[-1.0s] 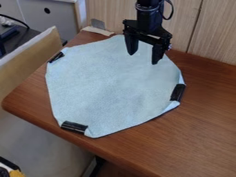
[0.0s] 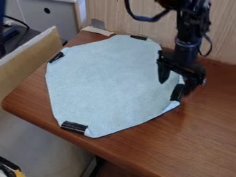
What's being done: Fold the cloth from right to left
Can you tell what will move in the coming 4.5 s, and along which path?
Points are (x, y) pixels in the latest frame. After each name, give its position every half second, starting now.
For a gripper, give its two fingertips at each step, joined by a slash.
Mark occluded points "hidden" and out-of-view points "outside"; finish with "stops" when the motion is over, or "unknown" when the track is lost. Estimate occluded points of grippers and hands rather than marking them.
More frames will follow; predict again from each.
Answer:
light blue cloth: (112, 85) (111, 84) (110, 83) (107, 81) (105, 79) (103, 76) (101, 78) (101, 79) stops
black robot gripper: (162, 83)/(185, 95) (166, 90)/(179, 97) (166, 87)/(173, 91) (158, 71)/(164, 74) (150, 55)/(154, 57) (115, 49)/(119, 50) (95, 66)/(100, 66) (95, 66)/(104, 69) (97, 52)/(112, 57) (98, 40)/(119, 47)

